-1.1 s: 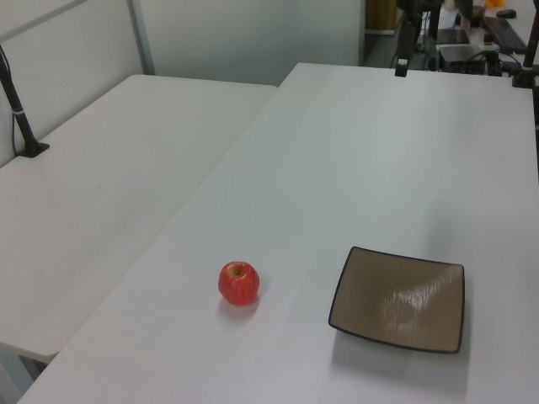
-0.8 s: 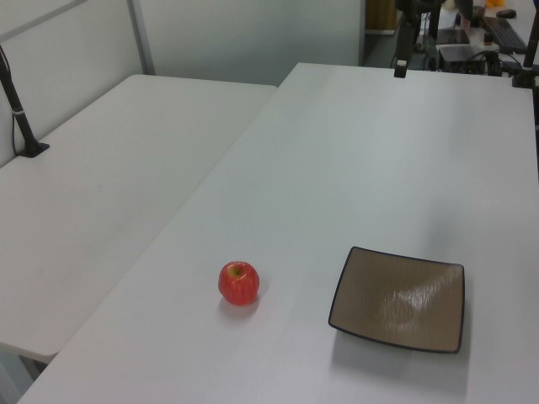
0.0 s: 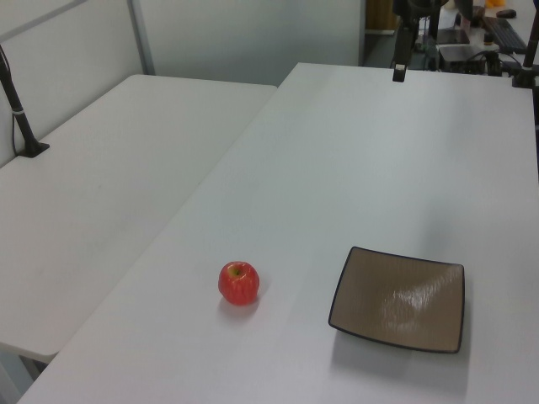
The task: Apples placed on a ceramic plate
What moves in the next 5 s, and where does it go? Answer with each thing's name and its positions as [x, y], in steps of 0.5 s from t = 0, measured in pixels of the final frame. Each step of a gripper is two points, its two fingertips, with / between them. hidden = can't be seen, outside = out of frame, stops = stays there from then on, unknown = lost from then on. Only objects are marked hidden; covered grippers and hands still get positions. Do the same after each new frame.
red apple: [238, 283] [238, 283] [238, 283] [238, 283] [238, 283] [238, 283] [238, 283] [238, 284] [234, 280] [235, 240] [273, 185]
gripper: [405, 67]/[399, 82] [385, 82]/[382, 98] [335, 111]/[331, 130] [284, 162]/[275, 183] [263, 215]/[257, 241] [246, 242]/[239, 271] [242, 264]/[237, 295] [240, 269]/[236, 301] [237, 273]/[234, 300] [229, 234]/[224, 258] [265, 164]/[256, 184]

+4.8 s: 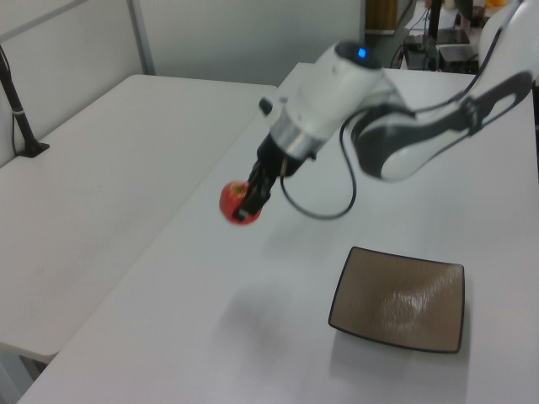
red apple: [240, 202] [315, 164] [380, 160] [420, 208] [423, 265] [406, 288] [406, 293] stops
gripper: [243, 196]/[236, 218] [311, 143]/[302, 162] [386, 145]/[382, 163] [425, 200]/[433, 223] [418, 258]/[432, 284] [395, 277]/[408, 303] [390, 276]/[407, 309] [381, 245]/[394, 278] [386, 158]/[388, 187] [401, 82]/[388, 99] [406, 65]/[391, 79]

